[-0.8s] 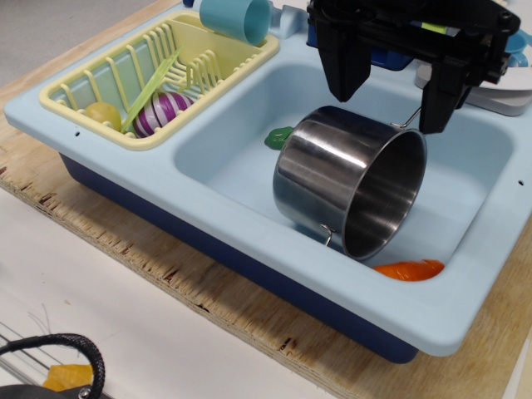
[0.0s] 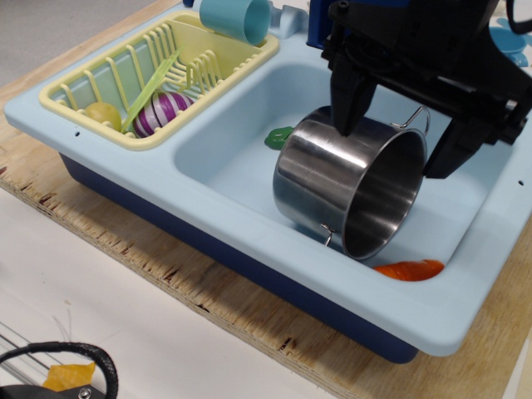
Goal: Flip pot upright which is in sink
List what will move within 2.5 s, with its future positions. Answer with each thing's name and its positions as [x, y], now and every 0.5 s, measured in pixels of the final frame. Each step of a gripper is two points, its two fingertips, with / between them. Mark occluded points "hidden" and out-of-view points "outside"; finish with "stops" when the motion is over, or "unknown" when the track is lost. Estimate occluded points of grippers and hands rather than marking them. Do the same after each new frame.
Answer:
stainless steel pot: [351, 181] [355, 177] [359, 174] [384, 160] [389, 152] [397, 166]
black robot gripper: [344, 134]/[433, 176] [335, 133]/[415, 177] [327, 132]/[398, 178] [311, 139]/[384, 173] [305, 147]/[354, 173] [321, 153]/[352, 163]

